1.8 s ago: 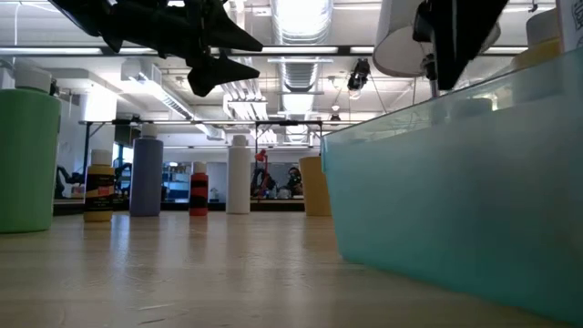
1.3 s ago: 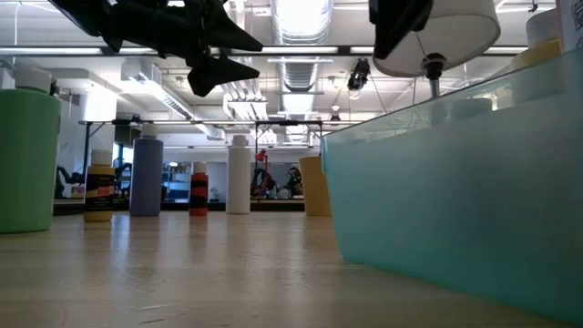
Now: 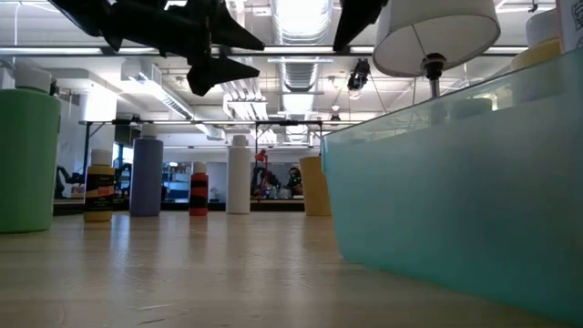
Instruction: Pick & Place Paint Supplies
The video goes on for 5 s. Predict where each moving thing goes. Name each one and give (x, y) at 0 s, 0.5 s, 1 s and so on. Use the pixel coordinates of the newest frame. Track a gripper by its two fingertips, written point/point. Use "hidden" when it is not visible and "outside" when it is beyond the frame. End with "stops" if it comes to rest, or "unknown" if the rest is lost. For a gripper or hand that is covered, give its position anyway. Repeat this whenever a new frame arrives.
robot's left gripper: (257, 73)/(262, 47) (251, 73)/(261, 55) (227, 91)/(237, 85) (229, 126)/(233, 121) (221, 123)/(224, 118) (221, 136)/(224, 132) (224, 147)/(227, 145) (234, 141)/(238, 139) (239, 146)/(243, 143) stops
robot's right gripper: (337, 50)/(337, 50) (336, 58)/(336, 58) (339, 67)/(339, 67) (340, 72)/(340, 72) (343, 74)/(343, 74) (343, 74)/(343, 74) (348, 83)/(348, 83) (351, 89)/(351, 89) stops

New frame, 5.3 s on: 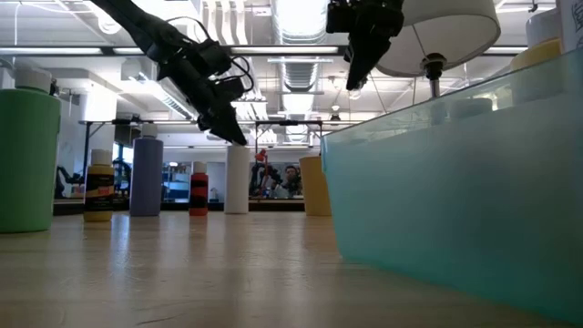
white paint bottle: (237, 177) (246, 127) (246, 95) (255, 68) (268, 55) (287, 52) (307, 49) (318, 29) (319, 25) (319, 35) (320, 39)
robot's left gripper: (240, 145)/(243, 144) (243, 104)/(246, 99) (243, 67)/(246, 61) (249, 39)/(252, 30) (258, 21)/(262, 11) (278, 16)/(282, 7) (298, 15)/(303, 7) outside outside (311, 5)/outside (311, 7)/outside
robot's right gripper: (349, 88)/(349, 88) (338, 59)/(338, 59) (349, 50)/(349, 50) (354, 42)/(354, 42) (345, 44)/(349, 51) (327, 49)/(339, 62) (320, 46)/(332, 62) (307, 55)/(322, 66) (307, 55)/(322, 67) (299, 24)/(315, 37) (298, 19)/(310, 31)

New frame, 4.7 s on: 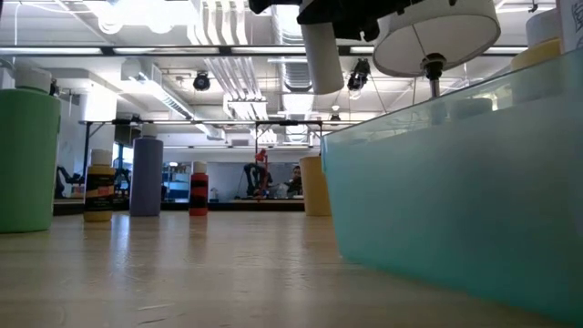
white paint bottle: (320, 39) (320, 39) (320, 39) (322, 37) (332, 22) (337, 4) (334, 4) (332, 4) (330, 2) (330, 3) (324, 10)
robot's left gripper: (311, 6)/outside (311, 6)/outside (311, 6)/outside (311, 6)/outside (274, 2)/outside (287, 12)/outside (317, 32)/(321, 10) (340, 30)/(343, 8) (343, 19)/(344, 0) (343, 14)/outside (338, 25)/(338, 9)
robot's right gripper: (298, 21)/(314, 34) (300, 21)/(308, 30) (300, 21)/(308, 30) (301, 21)/(308, 29) (317, 4)/(323, 13) outside outside outside outside outside outside

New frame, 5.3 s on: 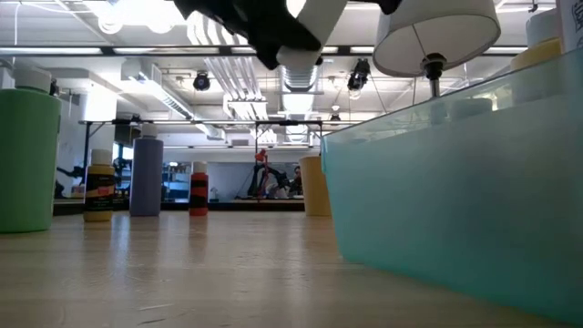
white paint bottle: (315, 20) (308, 25) (304, 31) (302, 34) (302, 35) (302, 38) (304, 49) (326, 20) hidden (455, 22) (507, 61)
robot's left gripper: (319, 55)/(317, 41) (300, 66)/(297, 50) (294, 72)/(291, 56) (291, 74)/(288, 59) (290, 75)/(287, 60) (290, 76)/(287, 61) (291, 76)/(287, 58) (270, 63)/(267, 45) (262, 50)/(263, 29) stops
robot's right gripper: outside outside/(343, 3) outside outside/(330, 8) outside/(330, 5) (333, 1)/(330, 9) (333, 2)/(330, 10) outside outside outside outside

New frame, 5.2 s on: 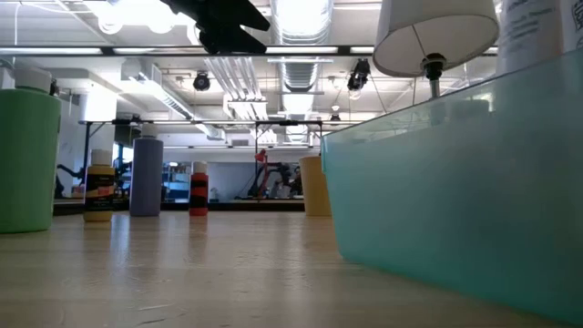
white paint bottle: (528, 77) (563, 105) (575, 116) stops
robot's left gripper: (263, 50)/(266, 27) (263, 50)/(266, 27) (263, 50)/(266, 26) (263, 50)/(266, 26) (262, 51)/(266, 27) (262, 51)/(267, 26) (235, 78)/(238, 62) (183, 45)/(186, 32) (124, 46)/(129, 34) (95, 72)/(109, 67) (97, 107)/(114, 107)
robot's right gripper: outside outside outside outside outside outside outside outside outside/(323, 6) (325, 36)/(317, 45) (322, 35)/(312, 46)

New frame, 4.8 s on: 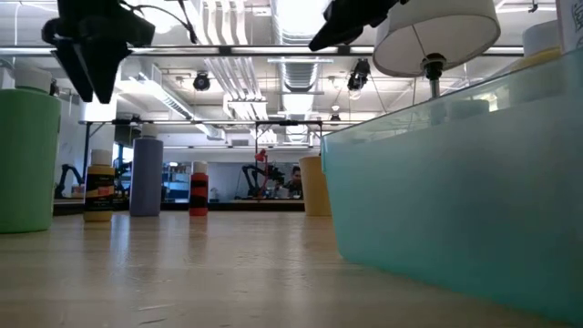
small yellow paint bottle with black label: (99, 188) (99, 188) (99, 188) (99, 188) (99, 188) (100, 188) (100, 188) (108, 179) (182, 120) (250, 34) (271, 23)
robot's left gripper: (87, 94)/(103, 96) (94, 121)/(110, 122) (89, 136)/(103, 137) (90, 154)/(105, 154) (93, 157)/(105, 156) (96, 157)/(106, 156) (97, 157)/(104, 156) (98, 155)/(103, 154) (172, 105)/(175, 97) (236, 22)/(232, 8) (255, 10)/outside
robot's right gripper: (321, 35)/(312, 45) (324, 35)/(312, 47) (325, 37)/(314, 49) (324, 38)/(315, 48) (323, 39)/(315, 47) (325, 42)/(319, 49) (325, 43)/(319, 49) (325, 43)/(321, 47) (344, 7)/(341, 11) outside outside/(309, 15)

